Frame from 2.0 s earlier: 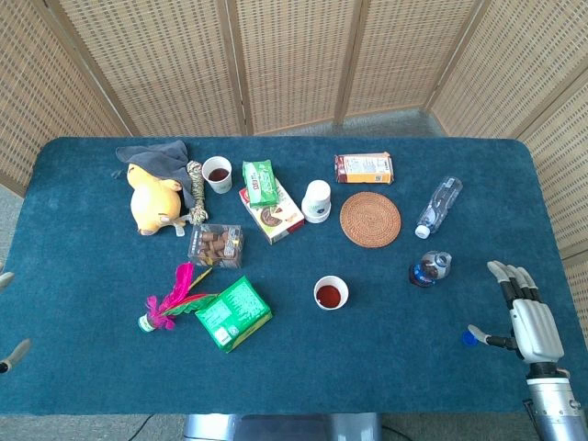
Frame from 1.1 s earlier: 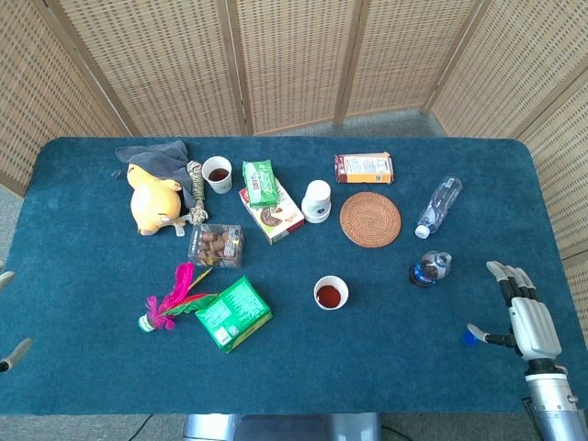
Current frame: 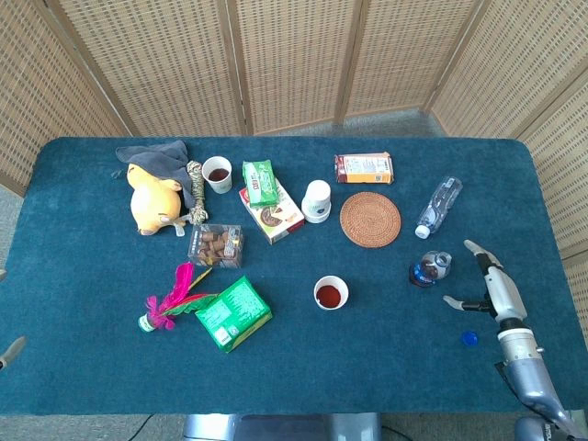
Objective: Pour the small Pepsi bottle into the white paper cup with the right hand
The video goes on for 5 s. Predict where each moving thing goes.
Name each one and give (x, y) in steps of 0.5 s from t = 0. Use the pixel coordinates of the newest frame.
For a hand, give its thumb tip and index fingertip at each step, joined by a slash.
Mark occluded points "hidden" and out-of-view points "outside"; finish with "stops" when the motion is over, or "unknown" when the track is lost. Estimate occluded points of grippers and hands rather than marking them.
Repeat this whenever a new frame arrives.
small Pepsi bottle: (430, 268) (430, 268) (430, 268) (430, 268) (429, 267) (433, 266) (432, 266) (423, 269) (410, 270) (394, 272) (379, 273)
right robot hand: (445, 298)/(466, 241) (432, 287)/(455, 232) (422, 283)/(446, 231) (421, 280)/(447, 229) (419, 277)/(448, 227) (421, 274)/(434, 243) (419, 274)/(428, 249) (409, 278)/(417, 251) (397, 282)/(403, 253) (384, 286)/(386, 255) (371, 289)/(369, 256)

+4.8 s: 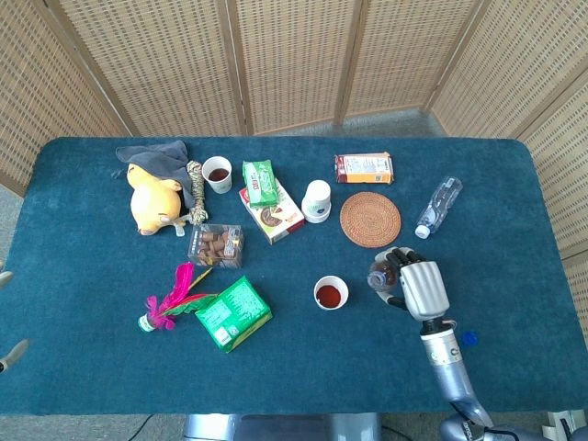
small Pepsi bottle: (386, 274) (370, 273) (367, 272) (366, 272) (365, 269) (367, 267) (369, 264) stops
right robot hand: (377, 289)/(377, 257) (365, 289)/(360, 256) (364, 287)/(356, 255) (363, 286)/(353, 255) (357, 285)/(348, 256) (358, 284)/(349, 256) (356, 283)/(346, 257) (355, 282)/(345, 258) (354, 282)/(344, 259) (355, 281)/(344, 258) (357, 281)/(348, 255)

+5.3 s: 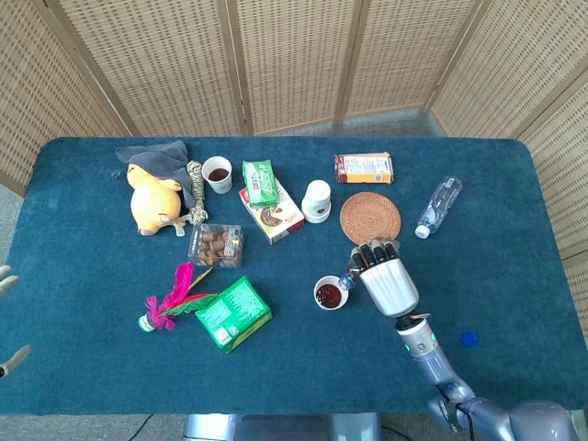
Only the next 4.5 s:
small Pepsi bottle: (372, 263) (393, 257) (424, 252) (447, 252) (454, 255) (452, 257) stops
left robot hand: (29, 346)/(18, 277) (33, 348)/(22, 279) (36, 348)/(27, 280) (38, 349)/(30, 281) stops
right robot hand: (360, 280)/(352, 251) (387, 277)/(388, 239) (411, 266)/(419, 234) (429, 261)/(443, 235) (436, 262)/(452, 239) (435, 265)/(452, 240) (431, 268)/(451, 238) (428, 269)/(461, 227) (441, 269)/(482, 227) (461, 277)/(509, 225)

